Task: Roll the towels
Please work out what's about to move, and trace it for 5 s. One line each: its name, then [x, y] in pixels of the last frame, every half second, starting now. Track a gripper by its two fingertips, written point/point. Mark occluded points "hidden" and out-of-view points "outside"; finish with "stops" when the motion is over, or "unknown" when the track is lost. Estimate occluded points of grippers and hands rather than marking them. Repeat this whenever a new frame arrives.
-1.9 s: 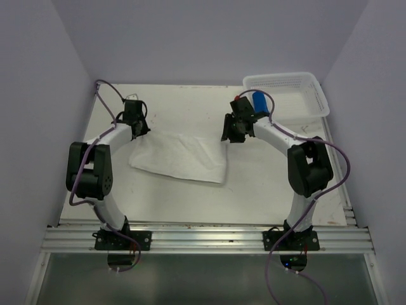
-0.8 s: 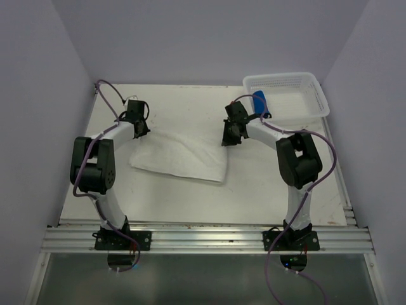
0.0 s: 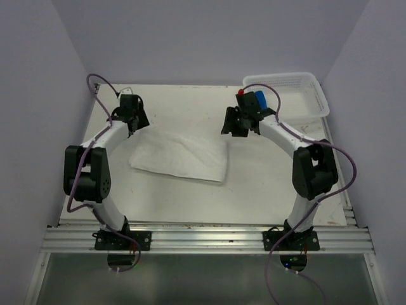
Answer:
white towel: [181, 156] [181, 156] [181, 156] [188, 160] [210, 168] [222, 172] [221, 172] [220, 172] [218, 172] [214, 169] [209, 165]
robot's left gripper: [132, 126]/[144, 122] [128, 112]/[142, 107] [129, 119]/[145, 115] [129, 120]/[147, 116] [134, 121]/[151, 118] [147, 121]/[164, 120] [172, 131]/[187, 131] [189, 142]/[203, 143] [211, 170]/[222, 174] [228, 190]/[240, 198] [234, 188]/[249, 196]
robot's right gripper: [222, 133]/[232, 134] [220, 154]/[233, 156] [217, 170]/[229, 173] [224, 173]/[225, 174] [261, 181]/[262, 181] [265, 188]/[266, 188] [259, 188]/[260, 188] [253, 187]/[256, 188] [246, 186]/[251, 187] [240, 185]/[247, 186] [233, 182]/[241, 184]

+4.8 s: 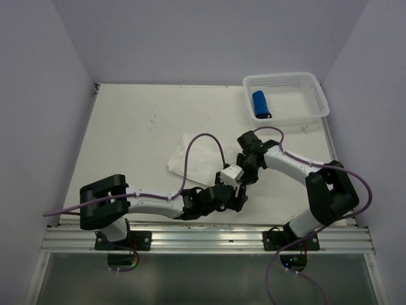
robot's left gripper: [233, 188]/[247, 197] [232, 189]/[244, 195] [233, 190]/[245, 195] [234, 188]/[239, 189] [234, 189]/[234, 189] [231, 191]/[231, 191] [228, 191]/[228, 191] [227, 192]/[227, 192] [221, 194]/[224, 194] [214, 189]/[224, 192] [246, 183]/[255, 196]
robot's right gripper: [234, 183]/[242, 184] [233, 182]/[241, 184] [233, 182]/[241, 184] [232, 181]/[240, 183] [231, 178]/[240, 181] [235, 168]/[245, 171] [240, 162]/[248, 165] [242, 165]/[246, 166] [240, 165]/[245, 167] stops

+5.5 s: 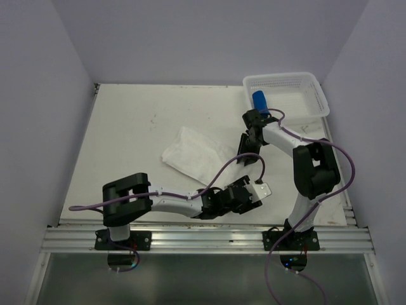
white towel: [206, 161] [206, 161] [206, 160] [205, 160] [205, 160] [205, 160] [205, 162] [205, 167] [204, 174] [203, 177] [202, 179]
robot's left gripper: [245, 186]/[252, 199] [236, 177]/[245, 192] [229, 176]/[239, 191] [227, 177]/[238, 189] [226, 179]/[237, 189] [226, 180]/[235, 189] [225, 183]/[234, 189] [227, 189]/[230, 191] [227, 197]/[230, 198] [227, 203]/[229, 203] [224, 202]/[226, 202]
robot's right gripper: [238, 162]/[244, 164] [238, 162]/[244, 164] [238, 162]/[244, 164] [236, 160]/[244, 162] [236, 152]/[244, 154] [235, 143]/[244, 145] [238, 141]/[248, 143] [248, 163]/[257, 166] [244, 178]/[254, 183] [234, 183]/[248, 189] [238, 190]/[252, 197]

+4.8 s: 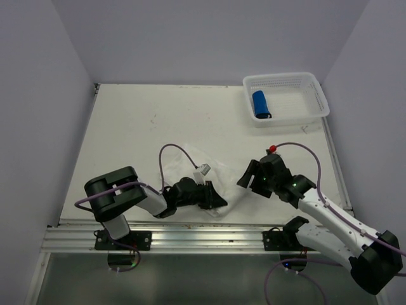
robot's left gripper: [225, 202]/[227, 202] [225, 202]/[227, 202] [225, 201]/[227, 201] [222, 199]/[229, 200] [222, 189]/[237, 199] [221, 195]/[238, 209] [221, 200]/[230, 207] [219, 204]/[221, 205] [218, 206]/[220, 207] [218, 206]/[220, 207] [215, 207]/[217, 208]
robot's right gripper: [238, 183]/[252, 189] [233, 186]/[246, 193] [232, 188]/[244, 194] [235, 183]/[237, 184] [236, 183]/[239, 184] [237, 184]/[239, 184] [237, 184]/[239, 185] [234, 183]/[243, 186] [235, 181]/[248, 185] [236, 179]/[248, 182] [238, 179]/[241, 180]

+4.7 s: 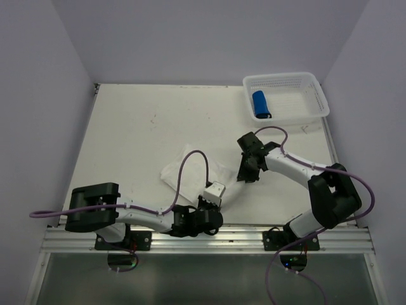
white towel: [200, 179] [197, 181] [194, 184] [194, 187] [193, 189] [193, 190] [192, 190] [190, 192] [186, 193] stops
robot's left gripper: [217, 207]/[219, 208] [212, 208]/[215, 208] [211, 213]/[212, 212] [212, 216]/[214, 215] [212, 218]/[214, 218] [211, 221]/[213, 220] [211, 221]/[213, 221] [211, 221]/[213, 221] [209, 221]/[211, 221] [209, 221]/[210, 221] [198, 223]/[211, 223]
robot's right gripper: [240, 180]/[243, 181] [235, 178]/[238, 179] [227, 164]/[240, 167] [231, 151]/[247, 156] [223, 192]/[237, 196] [225, 192]/[237, 196] [229, 199]/[237, 202] [222, 196]/[233, 198] [217, 194]/[222, 195] [216, 193]/[216, 193] [220, 190]/[220, 190]

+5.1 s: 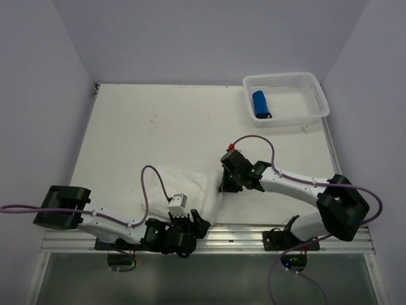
white towel: [184, 194] [186, 193] [188, 192] [190, 191] [191, 191] [194, 191] stops
robot's left gripper: [195, 222]/[209, 222] [193, 209]/[210, 211] [202, 198]/[221, 205] [216, 200]/[223, 202] [215, 198]/[228, 203] [220, 199]/[235, 206] [213, 201]/[229, 209] [219, 205]/[223, 207] [211, 206]/[214, 206] stops
robot's right gripper: [221, 189]/[221, 189] [222, 186]/[222, 186] [224, 186]/[224, 186] [226, 187]/[226, 187] [227, 186]/[227, 186] [231, 187]/[231, 187] [231, 187]/[231, 187] [231, 188]/[231, 188] [230, 187]/[237, 187] [224, 189]/[237, 191] [218, 193]/[229, 197]

